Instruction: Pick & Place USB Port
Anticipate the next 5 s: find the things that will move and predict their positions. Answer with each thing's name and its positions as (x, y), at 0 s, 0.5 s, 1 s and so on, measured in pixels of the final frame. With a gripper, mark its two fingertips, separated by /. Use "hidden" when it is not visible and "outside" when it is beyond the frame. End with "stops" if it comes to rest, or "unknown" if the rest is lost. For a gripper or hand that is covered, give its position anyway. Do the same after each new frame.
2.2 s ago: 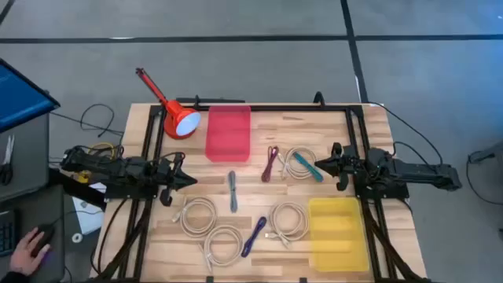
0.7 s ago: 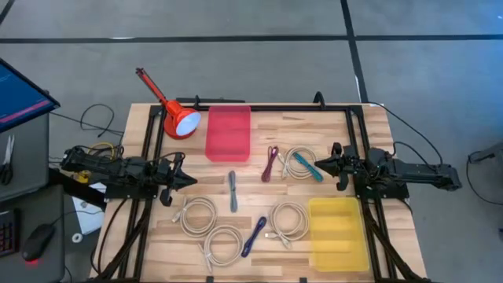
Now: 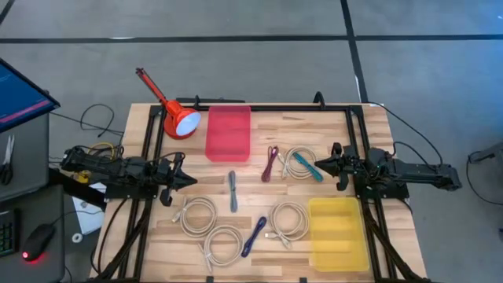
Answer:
robot's left gripper: (197, 182)/(197, 182) (197, 182)/(197, 182) (197, 182)/(197, 182) (197, 182)/(197, 182) (197, 182)/(197, 182) (197, 181)/(197, 182) (198, 176)/(198, 177) (197, 175)/(197, 176) (190, 158)/(190, 158) (195, 156)/(195, 157) (208, 155)/(208, 156)
robot's right gripper: (314, 163)/(314, 163) (314, 163)/(314, 163) (314, 163)/(314, 163) (314, 163)/(314, 163) (314, 162)/(314, 162) (314, 162)/(314, 162) (315, 161)/(315, 161) (316, 159)/(316, 159) (319, 155)/(318, 155) (326, 150)/(325, 149) (318, 155)/(318, 155)

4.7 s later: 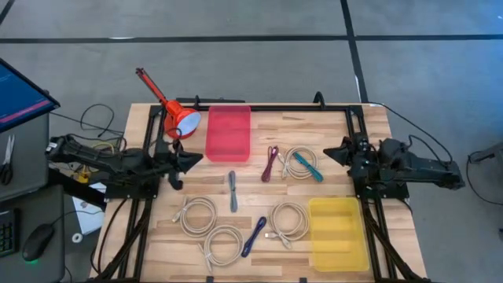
teal bundled cable: (308, 167) (308, 167) (308, 167) (308, 167) (307, 165) (311, 170) (324, 187) (336, 204) (336, 217) (332, 228) (329, 237)
robot's right gripper: (323, 151)/(323, 150) (313, 155)/(314, 155) (305, 158)/(306, 158) (303, 168)/(307, 164) (303, 169)/(306, 167) (301, 161)/(301, 161) (319, 175)/(319, 174) (336, 206)/(337, 205) (337, 232)/(337, 231) (332, 240)/(335, 237) (324, 232)/(328, 227)

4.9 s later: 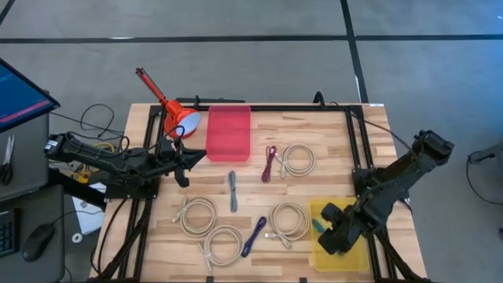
white coiled cable: (296, 160) (296, 160) (296, 160) (296, 160) (296, 160) (296, 160) (294, 159) (284, 154) (265, 150) (244, 155) (228, 159)
robot's left gripper: (207, 152)/(207, 152) (207, 152)/(207, 152) (207, 152)/(207, 152) (207, 152)/(207, 152) (207, 152)/(207, 152) (207, 152)/(207, 152) (207, 152)/(207, 152) (207, 153)/(207, 154) (214, 151)/(213, 153) (219, 152)/(217, 154) (219, 150)/(216, 152)
robot's right gripper: (327, 239)/(332, 233) (317, 200)/(320, 197) (312, 170)/(315, 168) (305, 162)/(309, 160) (304, 166)/(313, 160) (307, 164)/(310, 162) (313, 155)/(314, 155) (298, 138)/(298, 138) (271, 136)/(271, 136) (249, 139)/(249, 139) (232, 144)/(232, 144)

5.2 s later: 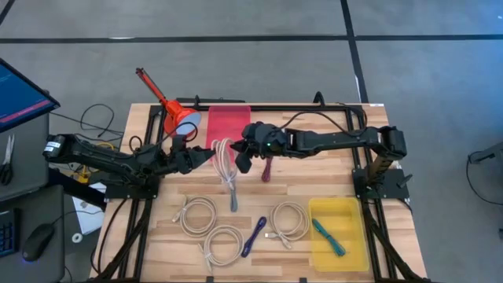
white coiled cable: (224, 161) (224, 159) (226, 151) (227, 144) (227, 137) (231, 134) (224, 127) (225, 131) (227, 137) (229, 141) (229, 141)
robot's left gripper: (218, 149)/(216, 152) (217, 150)/(217, 150) (217, 146)/(217, 146) (218, 133)/(218, 134) (223, 135)/(223, 135) (229, 134)/(229, 134) (224, 126)/(224, 127) (232, 131)/(232, 131) (232, 131)/(235, 133) (231, 134)/(232, 137) (210, 132)/(210, 134)
robot's right gripper: (229, 145)/(229, 145) (231, 144)/(231, 144) (240, 144)/(242, 139) (265, 140)/(270, 130) (281, 140)/(287, 132) (282, 139)/(287, 132) (282, 139)/(287, 132) (282, 139)/(287, 132) (282, 139)/(287, 133) (281, 151)/(284, 144) (278, 151)/(280, 144)

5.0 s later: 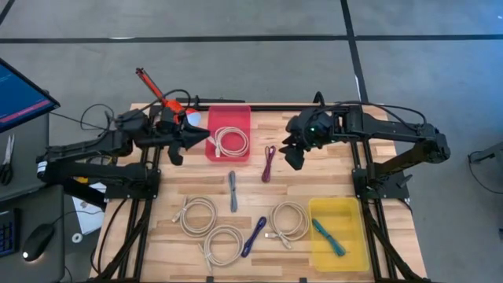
maroon bundled cable: (269, 164) (269, 164) (269, 164) (269, 164) (269, 164) (268, 164) (269, 159) (272, 152) (283, 154) (305, 169) (320, 190)
robot's right gripper: (278, 151)/(280, 144) (271, 145)/(274, 138) (268, 142)/(273, 139) (263, 156)/(272, 151) (261, 166)/(271, 161) (260, 169)/(269, 164) (263, 168)/(265, 167) (265, 165)/(265, 165) (281, 145)/(281, 145) (309, 167)/(309, 167) (330, 200)/(330, 200)

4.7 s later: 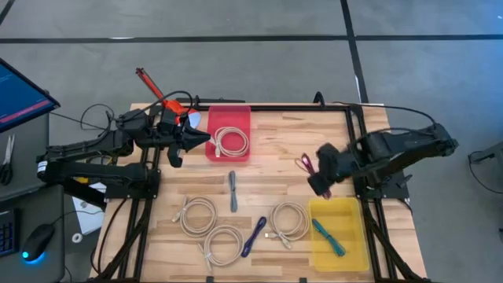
maroon bundled cable: (314, 175) (324, 200) (334, 225) (336, 236) (337, 240) stops
robot's right gripper: (317, 181)/(317, 181) (339, 211)/(339, 211) (342, 231)/(342, 231) (339, 249)/(339, 249) (340, 245)/(340, 245) (340, 251)/(343, 248) (334, 244)/(340, 237) (348, 239)/(353, 229) (337, 219)/(340, 210) (308, 194)/(311, 187) (291, 190)/(296, 183)

